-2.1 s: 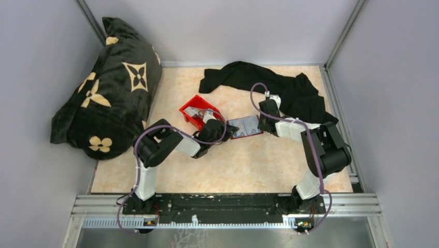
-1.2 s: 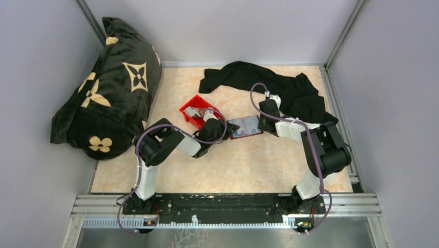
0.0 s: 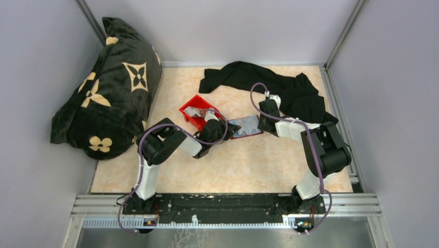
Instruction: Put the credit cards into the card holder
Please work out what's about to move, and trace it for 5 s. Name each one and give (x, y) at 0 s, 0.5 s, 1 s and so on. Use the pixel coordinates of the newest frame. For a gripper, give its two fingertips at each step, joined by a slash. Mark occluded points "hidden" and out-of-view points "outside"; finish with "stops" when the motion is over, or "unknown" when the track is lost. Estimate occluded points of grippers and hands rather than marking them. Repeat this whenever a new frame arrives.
robot's left gripper: (239, 126)/(239, 126) (239, 126)/(239, 126) (238, 126)/(238, 126) (240, 124)/(240, 124) (240, 125)/(240, 125) (240, 128)/(240, 128) (240, 128)/(240, 128) (241, 126)/(241, 126) (243, 126)/(243, 126) (245, 127)/(245, 127) (245, 128)/(248, 126)

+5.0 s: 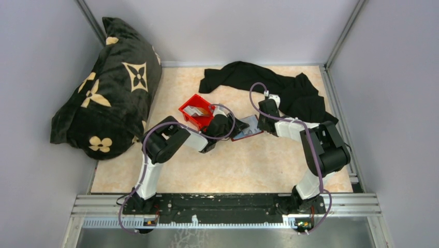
red card holder: (245, 127) (244, 128) (244, 129) (243, 129) (243, 129) (243, 129) (242, 129) (242, 129) (240, 128) (238, 129) (235, 130)
robot's left gripper: (245, 128)/(248, 126) (242, 129)/(247, 127) (241, 129)/(248, 126) (239, 130)/(247, 127) (238, 130)/(246, 128) (241, 128)/(249, 126) (244, 128)/(251, 126) (244, 128)/(251, 126) (242, 127)/(249, 125) (237, 129)/(245, 127) (235, 125)/(244, 123)
robot's right gripper: (261, 125)/(262, 125) (259, 125)/(259, 125) (259, 124)/(259, 124) (259, 124)/(259, 124) (259, 124)/(259, 125) (259, 124)/(259, 124) (259, 124)/(259, 125) (258, 125)/(259, 125) (256, 126)/(256, 126) (252, 128)/(253, 128) (251, 133)/(253, 133)

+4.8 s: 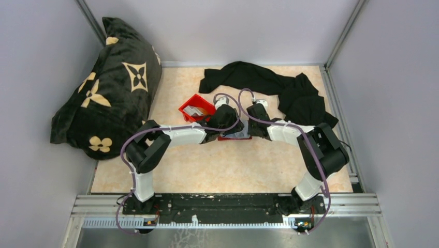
robot's left gripper: (235, 127)/(243, 125) (233, 128)/(242, 126) (222, 132)/(231, 130) (220, 136)/(230, 135) (217, 139)/(227, 138) (212, 141)/(223, 140) (210, 139)/(221, 137) (212, 137)/(224, 134) (216, 135)/(227, 133) (217, 135)/(226, 133) (216, 140)/(226, 138)
robot's right gripper: (251, 131)/(252, 131) (252, 135)/(255, 135) (249, 136)/(256, 137) (247, 138)/(255, 140) (246, 137)/(254, 139) (244, 136)/(252, 138) (243, 135)/(251, 137) stops

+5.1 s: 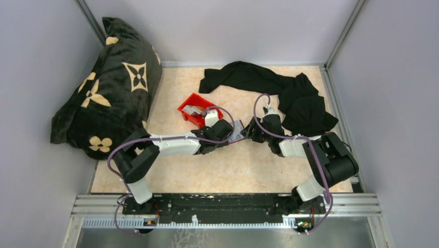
red card holder: (230, 133) (230, 133) (230, 132) (231, 132) (232, 133) (234, 133) (238, 133) (241, 132) stops
robot's left gripper: (216, 141)/(226, 139) (218, 136)/(228, 134) (219, 135)/(229, 133) (220, 134)/(230, 131) (222, 132)/(232, 130) (225, 130)/(235, 128) (232, 127)/(242, 125) (240, 128)/(250, 126) (243, 130)/(253, 128) (238, 132)/(247, 130) (238, 132)/(247, 130)
robot's right gripper: (241, 133)/(249, 135) (241, 133)/(248, 135) (241, 133)/(248, 135) (241, 133)/(248, 135) (245, 140)/(253, 141) (250, 144)/(259, 145) (252, 143)/(261, 144) (256, 143)/(263, 144) (256, 141)/(263, 143) (257, 138)/(260, 139) (253, 131)/(257, 132)

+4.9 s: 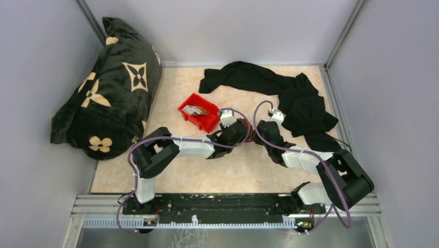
robot's right gripper: (253, 132)/(257, 133) (252, 132)/(256, 133) (252, 126)/(256, 127) (254, 123)/(259, 124) (254, 121)/(258, 122) (253, 126)/(255, 127) (250, 127)/(254, 129) (249, 124)/(252, 127) (252, 118)/(255, 121) (257, 122)/(261, 125) (253, 128)/(259, 132)

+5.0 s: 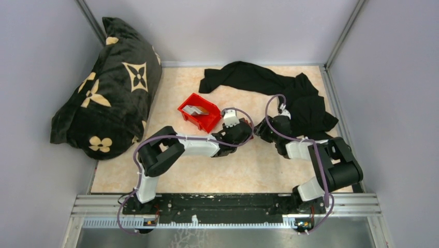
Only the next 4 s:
robot's left gripper: (238, 133)/(246, 131) (238, 134)/(245, 132) (238, 134)/(245, 132) (237, 133)/(244, 132) (237, 133)/(243, 132) (236, 132)/(242, 131) (230, 136)/(238, 134) (221, 137)/(231, 134) (224, 132)/(234, 127)
robot's right gripper: (253, 129)/(259, 132) (248, 131)/(255, 134) (247, 133)/(254, 136) (246, 133)/(251, 137) (245, 134)/(248, 137) (242, 132)/(244, 133) (243, 130)/(244, 131) (245, 133)/(246, 133) (243, 139)/(245, 138)

